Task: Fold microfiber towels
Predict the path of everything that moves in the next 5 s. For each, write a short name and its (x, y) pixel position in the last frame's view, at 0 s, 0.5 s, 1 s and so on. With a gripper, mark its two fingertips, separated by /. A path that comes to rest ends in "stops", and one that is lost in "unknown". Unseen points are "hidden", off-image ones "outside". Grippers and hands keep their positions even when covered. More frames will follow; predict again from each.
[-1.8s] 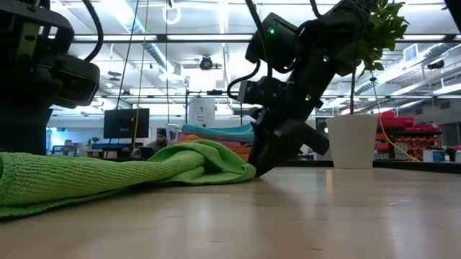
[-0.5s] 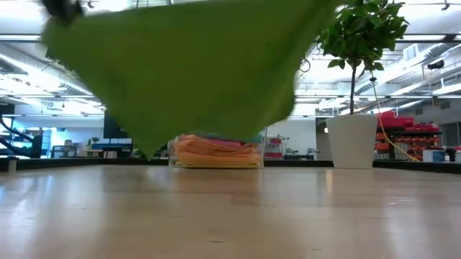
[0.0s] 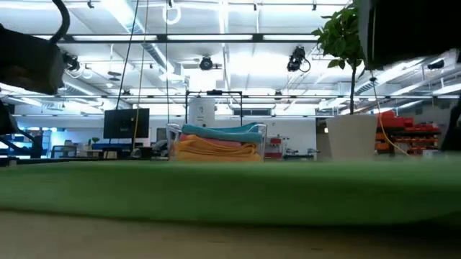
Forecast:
green microfiber towel: (230, 190) (224, 206) (221, 206) (185, 197) (159, 191) (166, 194) (167, 195) (166, 194) (166, 195) (158, 186) (140, 170)
robot's left gripper: outside outside (134, 157)/(136, 156) (113, 187)/(113, 187) (159, 126)/(161, 125) (146, 190)/(147, 189) (73, 174)/(74, 173) outside outside outside (76, 81)/(75, 79)
robot's right gripper: outside (406, 17)/(385, 66) (352, 156)/(351, 157) (397, 182)/(397, 183) (355, 119)/(355, 119) (346, 195)/(346, 195) (336, 35)/(335, 36) (393, 108)/(378, 113) (375, 102)/(362, 109) outside/(425, 133) outside/(404, 141)

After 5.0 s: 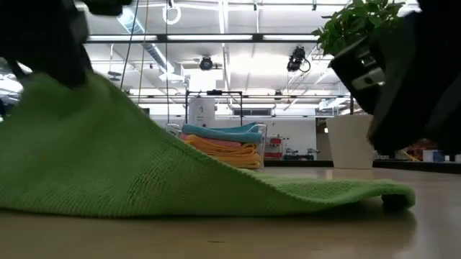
green microfiber towel: (140, 170) (147, 178) (148, 178) (148, 178) (148, 178) (148, 177) (138, 161) (133, 158) (128, 164) (126, 170) (126, 171)
robot's left gripper: (76, 81)/(75, 79) (71, 154)/(71, 154) (62, 156)/(62, 156) (63, 155)/(63, 155) (65, 155)/(65, 155) (69, 153)/(69, 153) (27, 115)/(27, 115) (60, 119)/(60, 119) (71, 136)/(71, 136) (70, 137)/(71, 141) (92, 120)/(94, 121)
robot's right gripper: outside/(404, 141) (445, 171)/(418, 173) (320, 134)/(320, 137) (299, 149)/(298, 147) (311, 164)/(309, 161) (299, 163)/(299, 163) (261, 110)/(261, 110) (236, 131)/(236, 131) (227, 151)/(227, 151) (219, 149)/(224, 153) (235, 122)/(240, 128)

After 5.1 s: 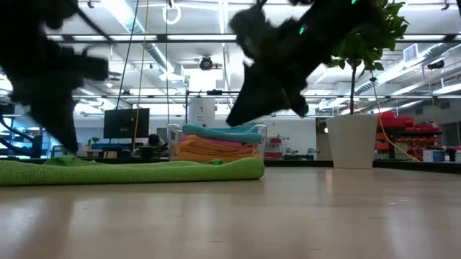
green microfiber towel: (126, 171) (137, 172) (169, 187) (205, 191) (241, 195) (256, 197) (256, 197) (256, 197) (252, 198) (241, 202) (230, 205)
robot's left gripper: (80, 147)/(81, 147) (88, 178)/(88, 178) (183, 157)/(184, 156) (124, 130)/(123, 130) (77, 187)/(77, 187) outside (127, 121)/(90, 114) (155, 179)/(95, 174) (125, 213)/(112, 213) (161, 102)/(161, 101) (28, 133)/(27, 132)
robot's right gripper: (231, 122)/(232, 123) (237, 179)/(237, 179) (282, 117)/(282, 118) (236, 128)/(236, 128) (278, 223)/(278, 223) (386, 63)/(386, 63) (379, 66)/(379, 66) (382, 68)/(382, 68) (384, 73)/(384, 73) (386, 75)/(386, 75) (380, 66)/(380, 66)

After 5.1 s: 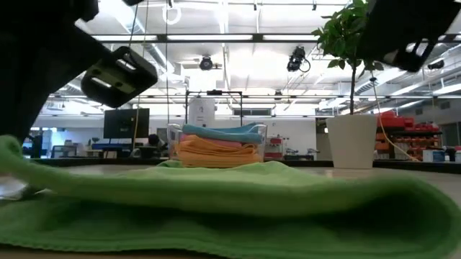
green microfiber towel: (230, 206) (223, 205) (216, 207) (216, 208) (216, 209) (216, 209) (220, 212) (220, 212) (218, 211) (216, 143) (188, 118)
robot's left gripper: (17, 149)/(16, 148) (15, 126)/(14, 126) outside outside outside (19, 180)/outside outside outside outside outside outside
robot's right gripper: (370, 55)/(370, 55) (445, 206)/(444, 206) (358, 142)/(358, 143) (369, 211)/(369, 212) (362, 13)/(359, 20) outside/(379, 109) outside/(418, 98) outside/(394, 153) outside outside (335, 5)/(334, 7)

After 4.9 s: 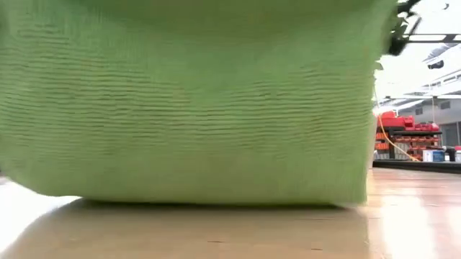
green microfiber towel: (189, 104) (187, 171) (189, 174) (188, 174) (188, 173) (192, 174) (200, 176) (204, 176) (209, 176) stops
robot's left gripper: outside (145, 124)/(145, 124) (146, 152)/(146, 151) (146, 153)/(146, 153) (147, 153)/(147, 153) (134, 122)/(134, 120) (165, 131)/(166, 131) (152, 174)/(152, 174) (168, 81)/(167, 77) (104, 136)/(38, 141) (139, 173)/(89, 200)
robot's right gripper: outside (301, 139)/(301, 140) (280, 138)/(283, 142) (286, 109)/(287, 114) (257, 165)/(257, 165) (272, 178)/(272, 178) (264, 154)/(264, 154) (273, 174)/(273, 174) (296, 89)/(295, 92) (366, 137)/(324, 123) (340, 189)/(300, 163)

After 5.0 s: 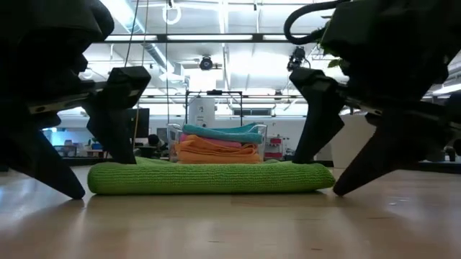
green microfiber towel: (210, 177) (215, 175) (224, 134) (222, 112) (215, 119) (218, 123) (221, 124) (221, 126) stops
robot's left gripper: (139, 173)/(89, 200) (150, 182)/(126, 196) (153, 161)/(152, 162) (182, 60)/(182, 59) (187, 109)/(188, 108) (189, 110)/(189, 110) (195, 122)/(195, 122) (194, 123)/(194, 122) (193, 103)/(197, 100) (207, 116)/(208, 116) (203, 132)/(204, 132)
robot's right gripper: (340, 189)/(300, 163) (325, 191)/(302, 178) (323, 169)/(322, 169) (286, 62)/(285, 63) (251, 104)/(251, 105) (243, 114)/(243, 114) (249, 120)/(250, 120) (244, 100)/(251, 107) (236, 114)/(236, 114) (242, 130)/(242, 130) (244, 131)/(244, 131)

